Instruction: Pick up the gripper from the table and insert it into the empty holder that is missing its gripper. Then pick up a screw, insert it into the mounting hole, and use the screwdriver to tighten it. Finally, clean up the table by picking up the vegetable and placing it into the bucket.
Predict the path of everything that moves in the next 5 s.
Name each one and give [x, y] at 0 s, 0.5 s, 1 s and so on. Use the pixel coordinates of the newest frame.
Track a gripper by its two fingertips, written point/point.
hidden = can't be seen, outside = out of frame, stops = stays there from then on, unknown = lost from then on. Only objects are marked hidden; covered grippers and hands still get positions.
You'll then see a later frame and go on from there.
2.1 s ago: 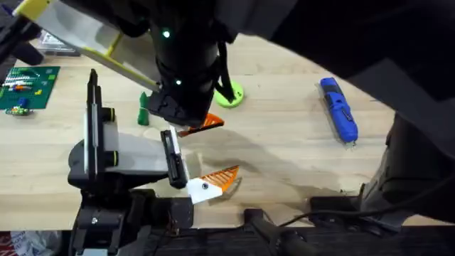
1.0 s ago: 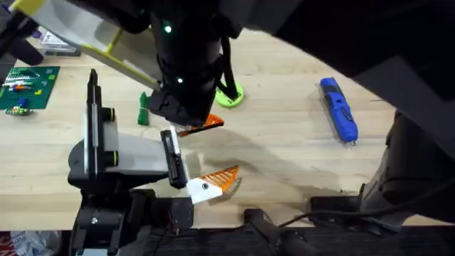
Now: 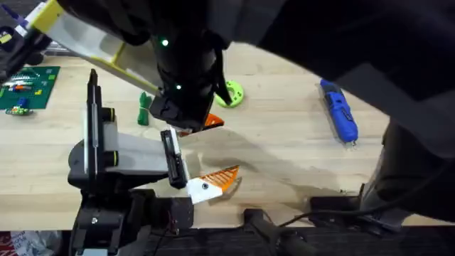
right gripper: [190, 54]/[196, 43] [189, 55]/[194, 44] [188, 56]/[193, 45] [188, 56]/[193, 45] [185, 69]/[199, 35] [183, 77]/[203, 28] [189, 76]/[210, 25] [199, 74]/[220, 20] [213, 77]/[237, 20] [229, 80]/[256, 19] [241, 80]/[270, 17]

